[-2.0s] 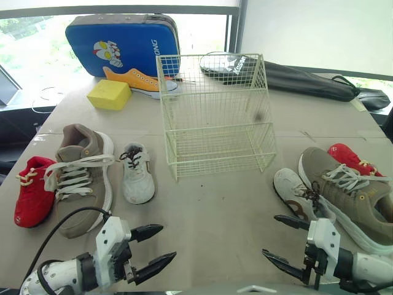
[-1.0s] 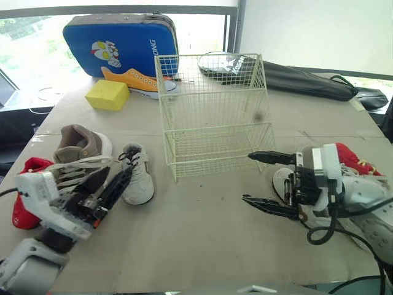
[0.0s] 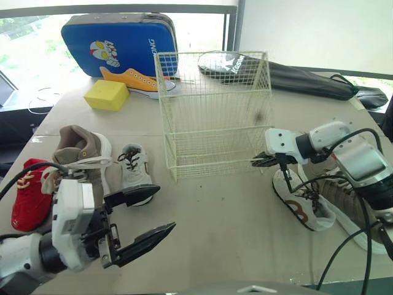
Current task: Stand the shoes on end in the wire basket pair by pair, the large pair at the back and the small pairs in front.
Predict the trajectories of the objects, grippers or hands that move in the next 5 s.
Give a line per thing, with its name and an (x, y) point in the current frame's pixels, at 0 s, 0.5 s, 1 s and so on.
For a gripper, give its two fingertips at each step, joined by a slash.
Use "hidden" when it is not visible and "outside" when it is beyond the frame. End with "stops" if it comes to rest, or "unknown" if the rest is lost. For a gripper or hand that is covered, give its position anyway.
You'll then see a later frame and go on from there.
cream wire basket: (216, 114) (221, 117) (226, 118) stops
left gripper: (161, 187)/(176, 224) (168, 180)/(181, 214) (169, 183)/(181, 215) (168, 185)/(182, 217) (147, 178)/(167, 200) (68, 187)/(97, 190) (145, 188)/(159, 214) (195, 184)/(198, 221) (207, 186)/(208, 224) (211, 185)/(211, 223) (213, 185)/(213, 222)
right gripper: (252, 159)/(251, 163) (248, 167)/(246, 172) (247, 169)/(246, 181) (249, 168)/(248, 175) (258, 140)/(256, 168) (241, 143)/(239, 178) (294, 160)/(283, 190) (369, 205)/(356, 215) outside outside outside

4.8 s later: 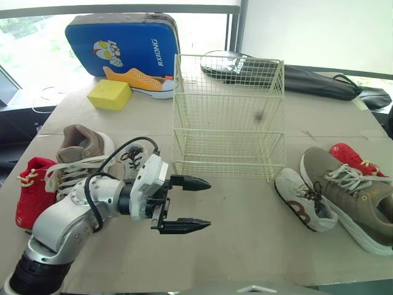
large taupe sneaker: (352, 199) (344, 191) (338, 185) (338, 185) (338, 185) (341, 187) (364, 159) (321, 100) (255, 129) (241, 142) (221, 106)
left gripper: (211, 186)/(211, 223) (215, 184)/(215, 221) (220, 176)/(223, 211) (225, 174)/(228, 209) (225, 176)/(228, 210) (223, 174)/(228, 208) (234, 150)/(237, 180) (201, 65)/(206, 68) (226, 105)/(230, 108) (230, 125)/(230, 130) (199, 103)/(200, 110)
right gripper: outside (378, 226)/(375, 229) (378, 222)/(375, 224) (376, 220)/(373, 222) (384, 197)/(356, 211) (372, 204)/(363, 208) outside (376, 86)/(368, 98) (303, 100)/(309, 112) (282, 94)/(292, 119) (314, 56)/(308, 102)

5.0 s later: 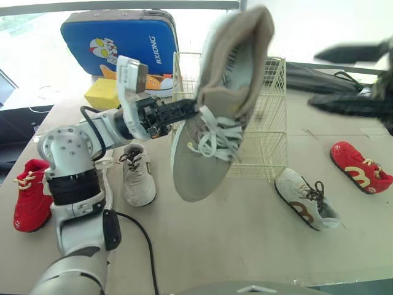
large taupe sneaker: (221, 106) (230, 96) (236, 85) (234, 64) (238, 44) (264, 33) (290, 22) hidden hidden hidden hidden
left gripper: (199, 103)/(200, 110) (205, 102)/(207, 109) (209, 96)/(212, 103) (195, 63)/(199, 68) (149, 25)/(155, 28) (176, 69)/(187, 82) (203, 113)/(219, 135) (210, 107)/(226, 129) (223, 103)/(235, 125) (237, 103)/(245, 124) (241, 104)/(249, 125)
right gripper: (314, 56)/(308, 102) (280, 96)/(275, 122) (254, 123)/(249, 134) (257, 98)/(252, 109) (268, 61)/(259, 80) (288, 43)/(281, 56) (309, 25)/(303, 32) outside outside outside outside

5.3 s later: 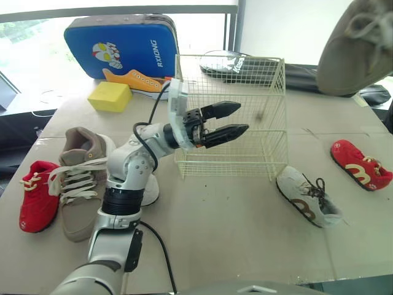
large taupe sneaker: (370, 25) (322, 23) (278, 26) (256, 48) (253, 58) (254, 65) stops
left gripper: (241, 105)/(249, 126) (232, 107)/(243, 127) (222, 109)/(235, 129) (207, 110)/(221, 132) (202, 110)/(216, 131) (198, 109)/(214, 130) (209, 126)/(222, 152) (188, 147)/(199, 169) (120, 154)/(136, 161) (83, 183)/(104, 180) (45, 211)/(72, 199)
right gripper: outside outside (291, 31)/(285, 39) (274, 58)/(269, 71) (292, 65)/(281, 84) (319, 66)/(301, 93) (337, 114)/(311, 140) (304, 147)/(287, 180) (264, 133)/(254, 176) (237, 135)/(232, 177) (210, 136)/(210, 178)

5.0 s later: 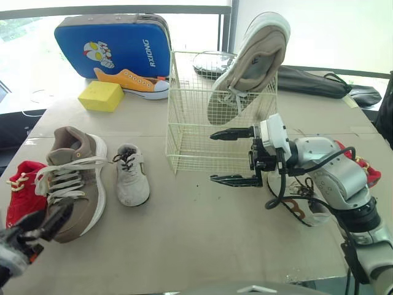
large taupe sneaker: (81, 181) (77, 182) (90, 185) (134, 86) (194, 17) (215, 26) (218, 46) (216, 59) (213, 63) stops
small white shoe: (136, 175) (136, 175) (140, 174) (151, 170) (155, 168) stops
left gripper: (45, 211)/(72, 199) (65, 182)/(73, 182) (81, 181)/(85, 183) (114, 72)/(121, 74) (168, 0)/(176, 1) (188, 13)/(200, 17) (182, 39)/(201, 54) (182, 77)/(200, 95) (206, 143)/(212, 169) (221, 176)/(220, 210) (220, 177)/(219, 212)
right gripper: (210, 136)/(210, 178) (212, 133)/(212, 176) (217, 134)/(214, 176) (241, 119)/(229, 157) (278, 105)/(253, 138) (299, 106)/(267, 136) (301, 108)/(269, 137) (306, 121)/(278, 151) (335, 177)/(310, 201) (339, 207)/(320, 224) (317, 205)/(310, 216)

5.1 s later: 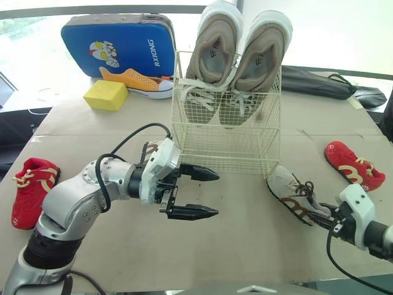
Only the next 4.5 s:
small white shoe: (297, 196) (292, 186) (278, 175) (247, 165) (239, 144) (246, 116) (253, 88) (254, 94) (254, 109) (249, 112)
left gripper: (220, 178)/(219, 213) (235, 158)/(233, 182) (242, 148)/(241, 162) (237, 152)/(238, 159) (228, 145)/(232, 151) (217, 130)/(224, 140) (205, 115)/(216, 129) (203, 126)/(215, 147) (204, 144)/(216, 173) (191, 138)/(205, 165)
right gripper: (313, 205)/(308, 214) (315, 178)/(318, 191) (305, 150)/(313, 171) (279, 122)/(285, 154) (268, 107)/(272, 136) (267, 100)/(267, 119) (265, 94)/(263, 102) (266, 96)/(262, 105) (268, 101)/(263, 114) (265, 109)/(254, 127)

